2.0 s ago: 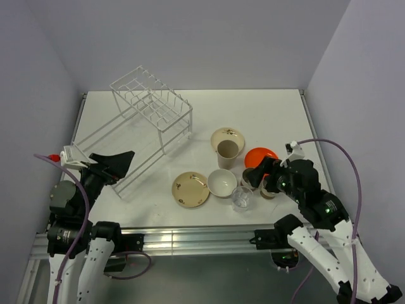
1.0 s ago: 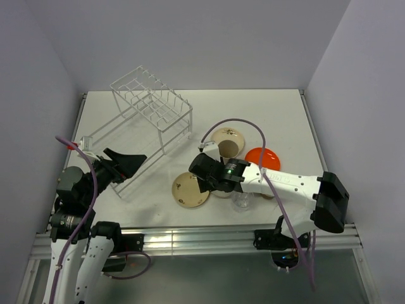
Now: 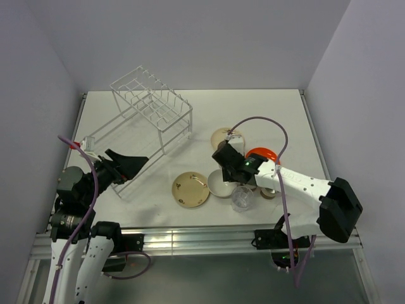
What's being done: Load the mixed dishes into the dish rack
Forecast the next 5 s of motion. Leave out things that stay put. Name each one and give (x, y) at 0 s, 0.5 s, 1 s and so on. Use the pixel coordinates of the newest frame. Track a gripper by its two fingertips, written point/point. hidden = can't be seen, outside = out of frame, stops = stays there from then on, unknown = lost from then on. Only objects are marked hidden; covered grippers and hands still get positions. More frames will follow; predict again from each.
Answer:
white bowl with floral beige exterior: (222, 183) (222, 183) (217, 179) (213, 176) (207, 175) (200, 176) (195, 176) (191, 176) (190, 178) (189, 181) (183, 178)
robot's left gripper: (137, 161)/(147, 157) (139, 163)/(149, 158) (142, 164)/(151, 159) (145, 164)/(154, 159) (164, 169)/(170, 165) (173, 172)/(179, 171) (181, 178)/(186, 178) (183, 178)/(187, 177) (183, 178)/(186, 176) (182, 177)/(185, 176) (182, 181)/(186, 179)
robot's right gripper: (227, 175)/(236, 174) (231, 175)/(239, 173) (230, 176)/(232, 176) (231, 172)/(231, 172) (225, 168)/(225, 168) (207, 168)/(207, 168) (203, 169)/(203, 169) (203, 168)/(203, 168) (203, 167)/(203, 167) (199, 167)/(202, 165) (193, 166)/(205, 161)

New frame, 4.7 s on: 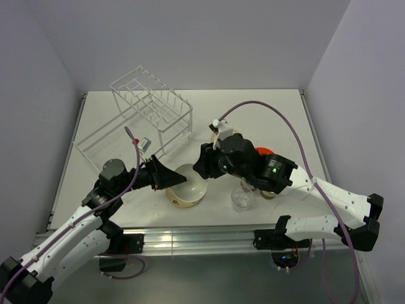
white bowl with floral beige exterior: (189, 182) (177, 174) (163, 167) hidden hidden hidden hidden hidden hidden (114, 154) (114, 154)
robot's left gripper: (183, 180)/(186, 178) (179, 178)/(184, 176) (142, 165)/(156, 161) (108, 164)/(127, 156) (94, 149)/(114, 142) (90, 141)/(110, 138) (92, 145)/(110, 147) (93, 139)/(110, 143) (98, 141)/(114, 146) stops
robot's right gripper: (194, 166)/(203, 163) (197, 163)/(209, 158) (212, 159)/(225, 155) (215, 155)/(229, 151) (220, 150)/(233, 146) (218, 153)/(230, 149) stops

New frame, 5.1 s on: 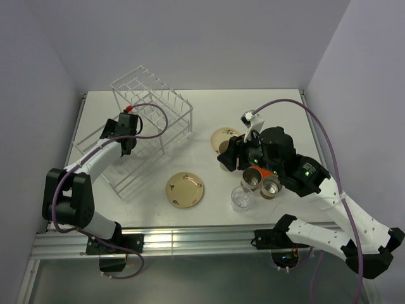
white bowl with floral beige exterior: (114, 154) (114, 155) (115, 155) (113, 156) (112, 155) (107, 153) hidden hidden hidden (105, 153) (105, 153)
tall beige cup: (228, 155) (228, 155) (228, 155) (228, 155) (228, 155) (228, 155) (228, 155) (228, 155) (228, 155) (227, 154) (217, 129)
robot's left gripper: (101, 141)/(117, 147) (101, 142)/(120, 149) (104, 145)/(124, 152) (106, 146)/(127, 152) (100, 149)/(121, 154) (93, 149)/(115, 153) (96, 149)/(120, 150) (102, 148)/(127, 146) (115, 144)/(138, 142) (139, 136)/(157, 139) (167, 133)/(172, 139)
robot's right gripper: (218, 156)/(230, 151) (218, 157)/(229, 152) (217, 157)/(229, 151) (217, 158)/(228, 152) (217, 158)/(228, 153) (217, 157)/(229, 153) (219, 156)/(231, 153) (232, 149)/(245, 150) (235, 153)/(247, 155) (239, 152)/(239, 152) (232, 128)/(232, 128)

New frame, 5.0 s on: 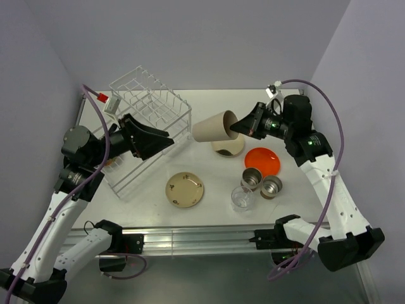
tall beige cup: (216, 127) (211, 131) (206, 135) (202, 135) (199, 134) (152, 110) (101, 91) (92, 106) (107, 120) (115, 125) (118, 124)
robot's left gripper: (168, 133)/(173, 139) (173, 134)/(174, 136) (180, 135)/(178, 136) (183, 138)/(179, 139) (183, 138)/(181, 139) (165, 128)/(166, 128) (85, 105)/(100, 96) (69, 119)/(86, 109) (97, 126)/(112, 119) (106, 129)/(120, 123) (109, 122)/(122, 116)
robot's right gripper: (231, 127)/(231, 127) (222, 129)/(222, 129) (218, 131)/(218, 131) (213, 129)/(213, 129) (210, 130)/(210, 130) (213, 119)/(218, 122) (224, 127)/(236, 129) (227, 133)/(241, 134) (227, 139)/(241, 139) stops

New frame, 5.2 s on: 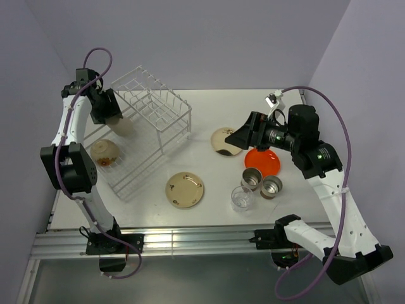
clear drinking glass: (242, 199) (242, 199) (242, 199) (242, 199) (242, 199) (241, 199) (229, 185) (214, 171) (185, 153) (188, 149) (190, 145)
robot's left gripper: (109, 122)/(122, 117) (108, 121)/(121, 116) (106, 120)/(123, 114) (103, 119)/(124, 112) (96, 126)/(118, 118) (93, 115)/(114, 105) (127, 121)/(142, 115) (165, 132)/(170, 129) (183, 142)/(182, 136) (186, 144)/(181, 138) (188, 148)/(182, 143)
robot's right gripper: (226, 139)/(240, 140) (226, 138)/(240, 140) (227, 138)/(244, 141) (234, 169)/(256, 176) (245, 184)/(263, 193) (243, 200)/(258, 207) (247, 202)/(247, 202) (224, 169)/(224, 169) (196, 153)/(196, 153) (199, 148)/(199, 148) (199, 144)/(199, 144)

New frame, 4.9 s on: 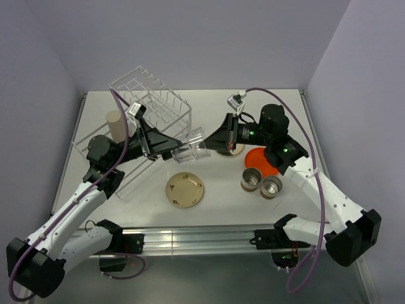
clear drinking glass: (190, 146) (189, 142) (190, 141) (158, 123) hidden (114, 139) (121, 135) (125, 135) stops
robot's left gripper: (187, 148)/(181, 142) (190, 149)/(185, 145) (190, 146)/(188, 144) (137, 127)/(148, 123) (98, 146)/(114, 134) (107, 148)/(121, 136) (118, 146)/(132, 135) (121, 144)/(136, 136) (120, 147)/(135, 139) (118, 149)/(135, 139) (114, 146)/(133, 136)
robot's right gripper: (200, 144)/(200, 144) (198, 141)/(198, 141) (197, 136)/(201, 141) (217, 128)/(227, 135) (222, 135)/(235, 139) (226, 138)/(241, 141) (228, 138)/(244, 141) (230, 140)/(247, 143) (232, 144)/(249, 148) (235, 147)/(254, 151) (242, 151)/(262, 157)

